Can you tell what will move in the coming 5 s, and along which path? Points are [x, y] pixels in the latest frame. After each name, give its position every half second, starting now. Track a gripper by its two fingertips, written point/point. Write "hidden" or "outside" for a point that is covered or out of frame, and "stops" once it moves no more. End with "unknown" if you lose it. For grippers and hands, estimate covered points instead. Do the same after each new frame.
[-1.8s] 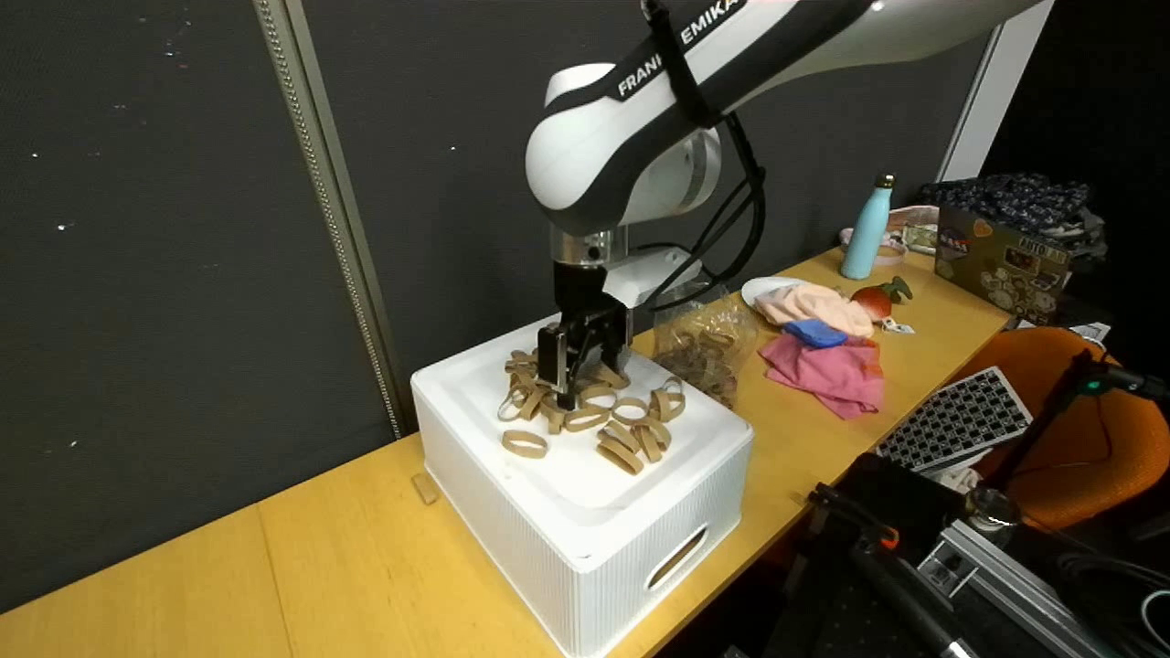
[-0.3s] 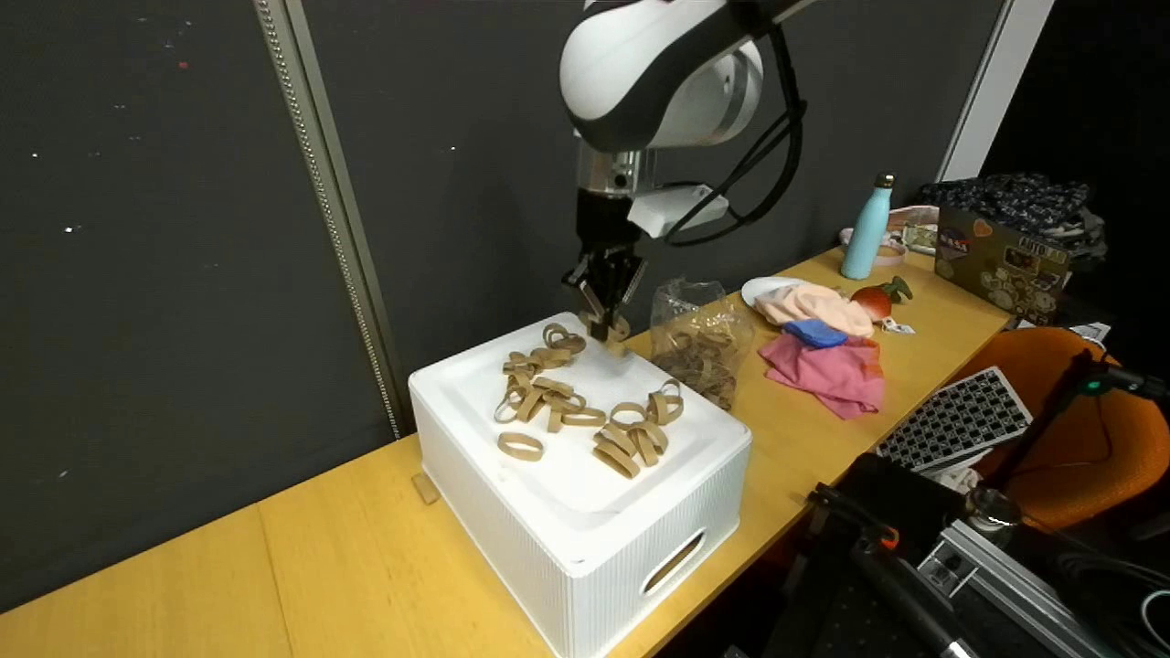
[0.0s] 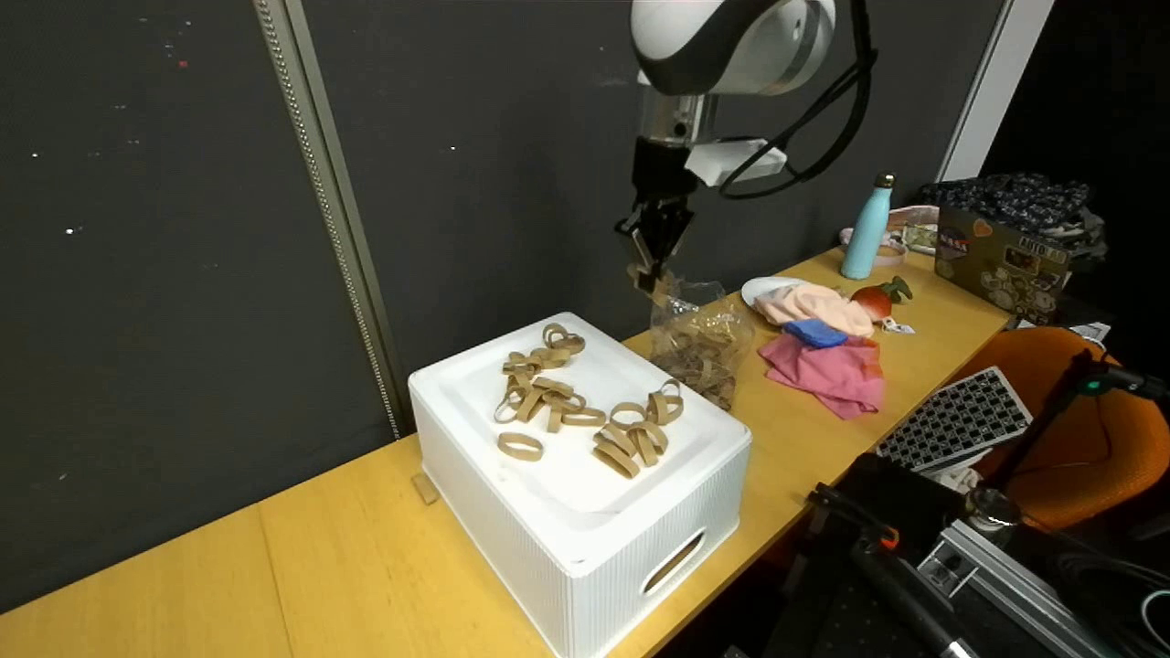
bunch of tan rubber bands: [653, 283] [720, 275] [715, 288] [708, 301] [699, 314] [701, 326] [703, 338] stops
gripper: [651, 287]/[649, 288] [716, 278]/[715, 279] [716, 299]/[714, 300] [698, 291]/[696, 292] [698, 307]/[690, 310] [703, 282]/[670, 292] [667, 240]/[623, 251] [630, 276]/[590, 293] [608, 316]/[574, 339] [572, 326]/[541, 353] [558, 335]/[531, 359]

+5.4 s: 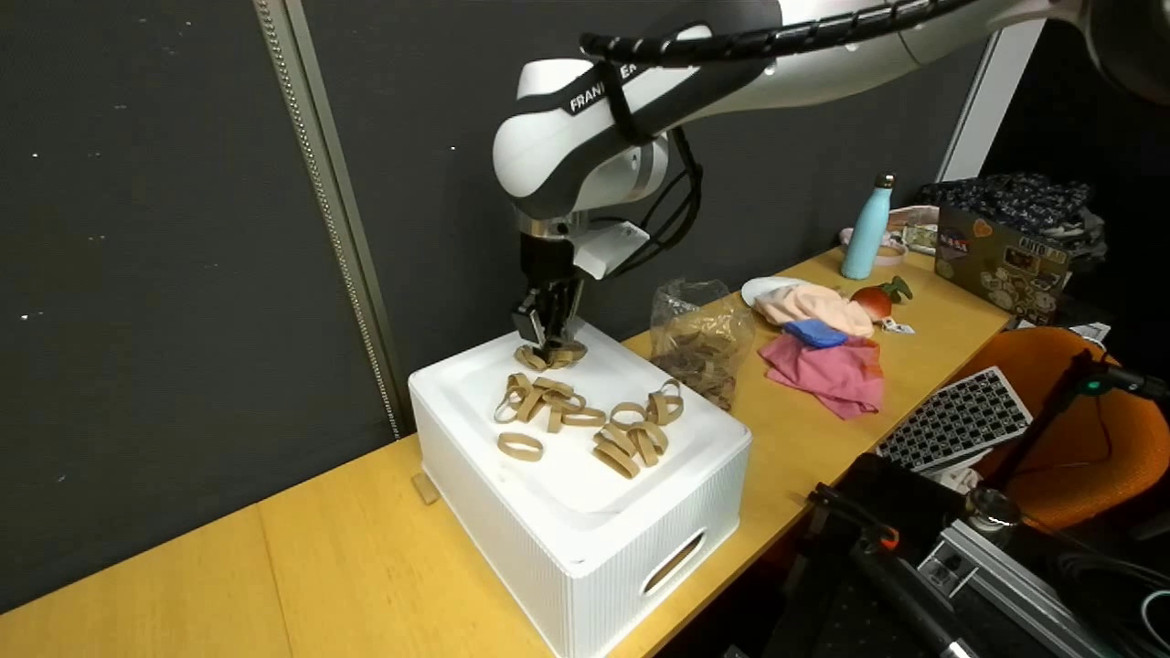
bunch of tan rubber bands: [559, 351] [571, 323] [583, 295] [617, 270] [686, 271] [714, 293] [697, 303] [699, 310] [702, 317] [700, 330] [698, 344]
gripper: [555, 348]/[542, 359] [553, 349]/[551, 351] [556, 311]/[553, 313] [604, 264]/[601, 265] [688, 268]/[685, 270] [711, 294]/[708, 295] [687, 295]/[684, 296] [695, 295]/[692, 297] [696, 308]/[694, 309] [698, 296]/[676, 308] [681, 252]/[641, 273]

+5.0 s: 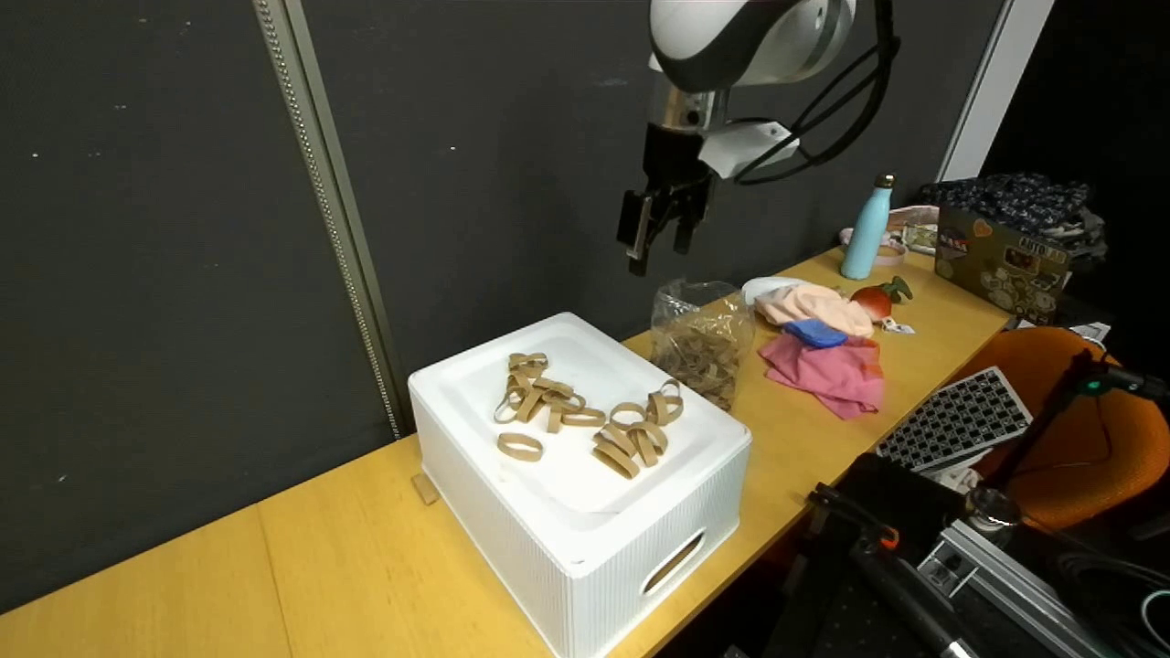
bunch of tan rubber bands: [647, 426] [647, 426] [647, 426] [647, 426] [647, 426] [647, 426] [647, 426] [647, 426] [647, 426] [650, 431] [656, 402]
gripper: [681, 252]/[641, 273] [635, 292]/[592, 322] [658, 306]/[615, 342] [649, 318]/[607, 357] [642, 313]/[600, 352] [659, 369]/[620, 418] [670, 393]/[635, 445] [680, 391]/[645, 440] [677, 395]/[642, 442] [663, 413]/[642, 443] [644, 425]/[642, 428]

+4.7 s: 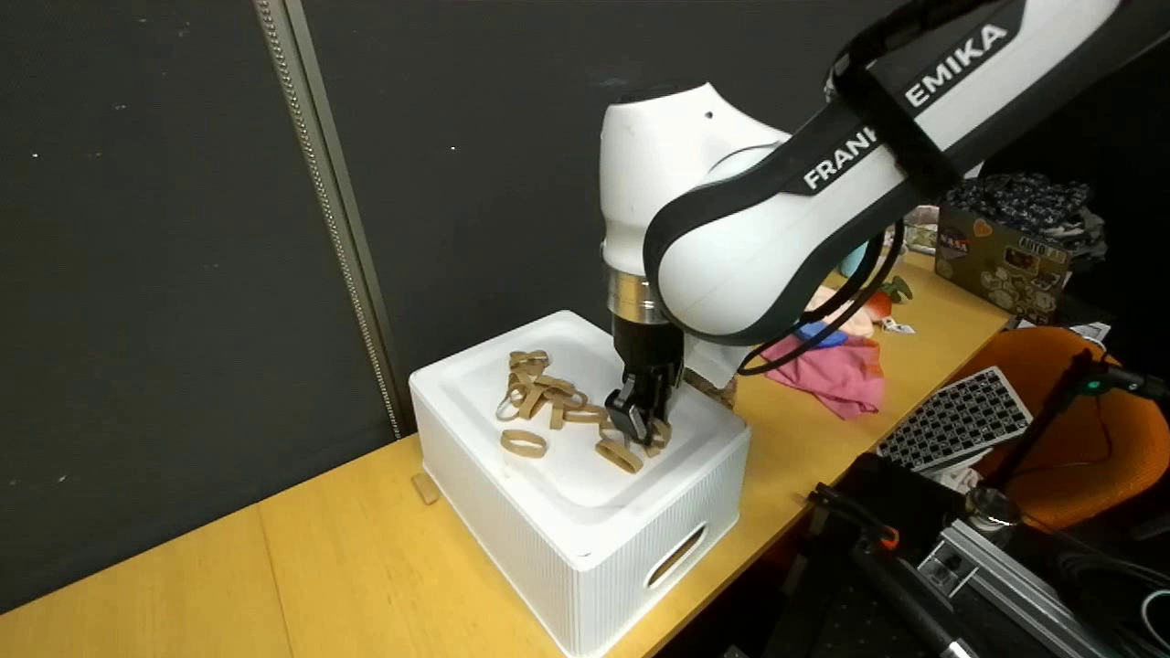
bunch of tan rubber bands: [651, 433] [658, 387] [665, 340] [684, 295] [754, 284] [770, 281] [743, 298] [717, 315] [710, 325] [704, 337] [702, 342]
gripper: [656, 419]/[641, 439] [640, 421]/[638, 423] [642, 364]/[641, 366] [684, 298]/[682, 300] [754, 285]/[752, 286] [767, 279]/[765, 280] [730, 282]/[728, 283] [721, 312]/[719, 313] [715, 312]/[704, 320] [720, 287]/[686, 309] [658, 255]/[611, 287]

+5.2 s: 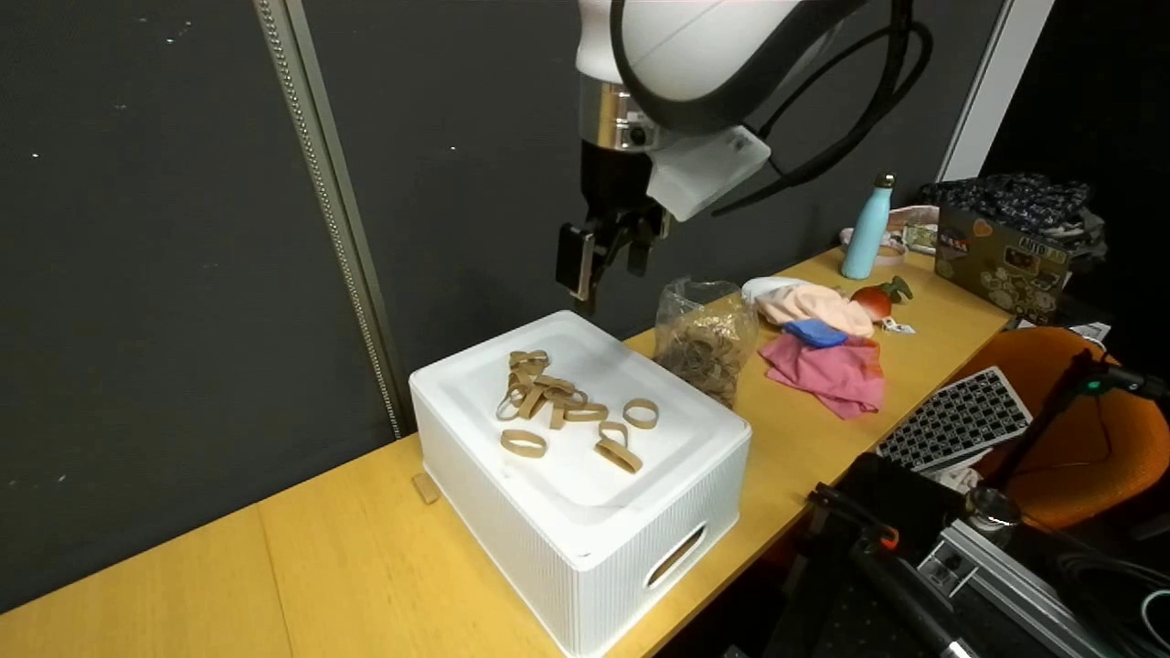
bunch of tan rubber bands: [570, 402] [570, 402] [570, 402] [571, 402] [574, 408] [590, 398] [621, 342] [682, 287] [705, 288] [722, 293] [720, 282]
gripper: [635, 273]/[589, 309] [608, 328]/[568, 365] [557, 360]/[516, 401] [565, 368]/[523, 409] [567, 398]/[547, 419] [573, 405]/[572, 407] [609, 333]/[607, 334] [679, 272]/[677, 273] [700, 289]/[697, 290] [719, 293]/[717, 294] [717, 276]/[714, 277]

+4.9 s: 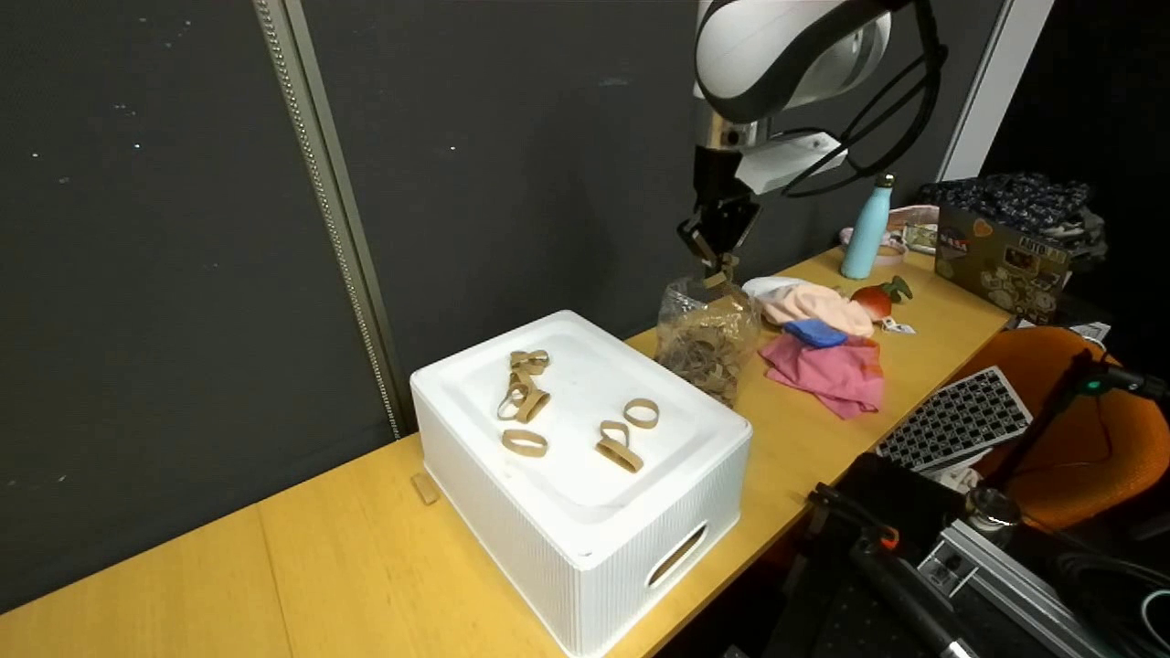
bunch of tan rubber bands: [720, 280] [720, 300] [719, 314] [707, 331] stops
gripper: [717, 278]/[715, 279] [718, 298]/[716, 299] [724, 300]/[703, 310] [720, 253]/[676, 273] [633, 261]/[585, 289] [578, 308]/[537, 341] [533, 352]/[493, 391] [543, 367]/[502, 406] [562, 381]/[523, 419] [556, 398]/[539, 415] [552, 406]/[550, 408]

